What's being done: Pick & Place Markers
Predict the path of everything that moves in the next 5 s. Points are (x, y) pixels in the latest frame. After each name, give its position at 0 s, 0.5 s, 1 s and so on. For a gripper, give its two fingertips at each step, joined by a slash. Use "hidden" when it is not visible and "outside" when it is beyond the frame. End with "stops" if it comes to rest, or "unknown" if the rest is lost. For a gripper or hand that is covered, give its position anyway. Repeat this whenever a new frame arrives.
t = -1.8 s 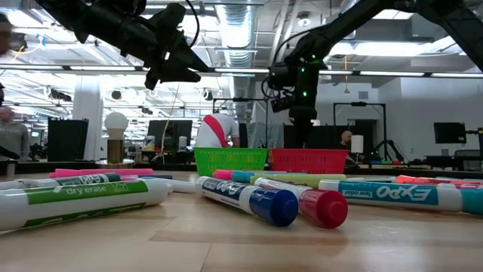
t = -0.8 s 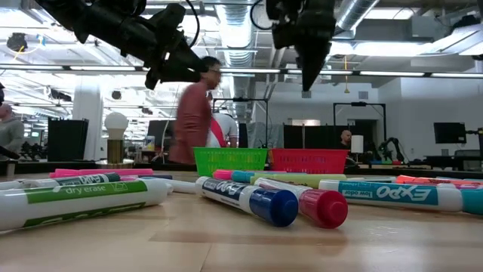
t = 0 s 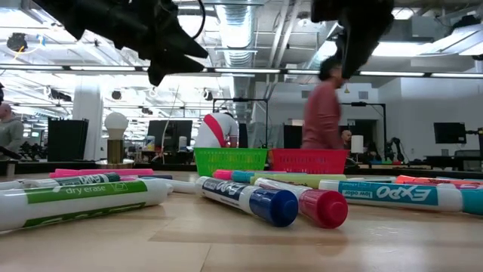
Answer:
white marker with teal cap: (161, 184) (161, 184) (161, 184) (161, 184) (161, 184) (161, 184) (162, 184) (163, 184) (168, 182) (171, 182) (178, 180)
robot's left gripper: (205, 68)/(207, 55) (199, 52)/(198, 36) (182, 45)/(177, 25) (152, 90)/(144, 72) (164, 115)/(152, 100) (175, 123)/(164, 113) (165, 168)/(153, 164) (169, 187)/(159, 186) (178, 184)/(170, 186) (181, 183)/(176, 185) (186, 193)/(183, 194)
robot's right gripper: (348, 75)/(346, 79) (341, 64)/(340, 69) (340, 58)/(340, 63) (345, 55)/(345, 61) (345, 55)/(344, 61) (345, 54)/(344, 60) (345, 55)/(345, 61) (345, 55)/(345, 61) (345, 55)/(344, 61) (345, 55)/(344, 61) (343, 49)/(343, 56)

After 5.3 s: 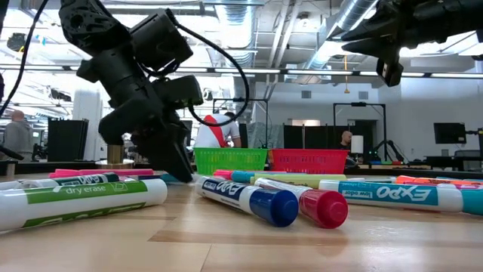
white marker with teal cap: (186, 179) (210, 90) (241, 46) (241, 44) (242, 42) (242, 39) (242, 39) (242, 39) (242, 41) (242, 43) (243, 45)
robot's left gripper: (193, 178)/(191, 179) (218, 93)/(217, 90) (241, 47)/(242, 43) (240, 47)/(242, 43) (242, 41)/(243, 37) (242, 41)/(243, 37) (242, 40)/(244, 36) (242, 41)/(243, 37) (241, 41)/(243, 38) (241, 42)/(243, 38) (239, 46)/(243, 38)
robot's right gripper: (341, 41)/(341, 48) (339, 36)/(339, 43) (313, 43)/(313, 49) (265, 25)/(268, 44) (245, 21)/(250, 42) (247, 27)/(252, 46) (238, 23)/(243, 44) (234, 26)/(238, 46) (235, 28)/(240, 46) (237, 35)/(238, 38) (238, 38)/(239, 41)

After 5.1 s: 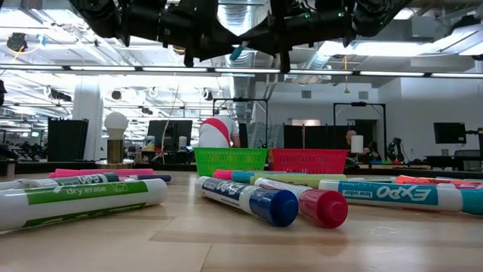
white marker with teal cap: (243, 45) (259, 75) (275, 101) (286, 113) (297, 126) (303, 134) hidden hidden hidden hidden hidden
robot's left gripper: (236, 49)/(241, 42) (227, 68)/(235, 62) (210, 93)/(219, 88) (202, 105)/(211, 101) stops
robot's right gripper: (239, 42)/(240, 44) (255, 78)/(256, 80) (273, 100)/(274, 101) (291, 96)/(292, 97) (287, 123)/(288, 123) (289, 144)/(289, 144) (293, 160)/(293, 159) (289, 164)/(289, 163) (291, 164)/(291, 163) (291, 164)/(290, 163) (284, 152)/(283, 151)

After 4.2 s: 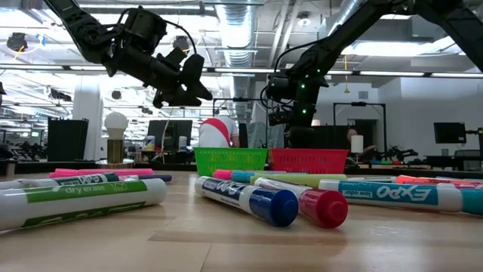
robot's left gripper: (203, 104)/(212, 98) (203, 104)/(212, 98) (203, 104)/(212, 98) (203, 104)/(212, 98) (210, 100)/(219, 94) (225, 87)/(229, 76) (227, 75)/(229, 59) (226, 66)/(223, 43) (198, 89)/(200, 63) (135, 120)/(142, 98) (129, 112)/(104, 91)
robot's right gripper: (291, 164)/(290, 163) (291, 164)/(290, 163) (282, 139)/(281, 138) (292, 123)/(292, 123) (294, 108)/(294, 110) (292, 93)/(292, 96) (317, 94)/(318, 97) (336, 79)/(337, 85) (340, 83)/(341, 90) (332, 73)/(334, 79) (331, 69)/(332, 75)

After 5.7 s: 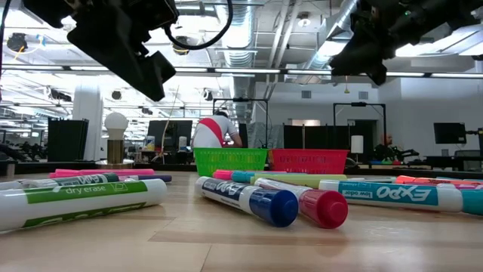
robot's left gripper: (161, 99)/(139, 84) (163, 98)/(141, 83) (170, 102)/(151, 89) (164, 146)/(143, 138) (161, 153)/(139, 146) (152, 169)/(126, 165) (155, 197)/(132, 201) (167, 188)/(147, 192) (167, 188)/(148, 192) (166, 189)/(147, 193) (159, 192)/(138, 196)
robot's right gripper: (329, 67)/(331, 73) (330, 54)/(330, 63) (347, 23)/(344, 32) (357, 20)/(354, 30) (356, 26)/(353, 35) stops

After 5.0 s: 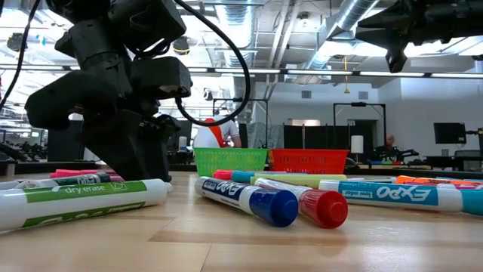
white marker with pink cap: (139, 184) (139, 184) (144, 177) (175, 126) (228, 44) (234, 33) (238, 26) stops
robot's left gripper: (159, 192)/(138, 196) (145, 197)/(133, 199) (140, 198)/(135, 199) (194, 119)/(192, 117) (241, 32)/(241, 28) (244, 21)/(245, 17) stops
robot's right gripper: (356, 28)/(354, 37) (356, 28)/(354, 37) (356, 28)/(354, 37) (355, 25)/(353, 34) (349, 16)/(348, 25) (318, 16)/(317, 26) (282, 10)/(279, 36) (247, 4)/(246, 31) (243, 3)/(242, 30) stops

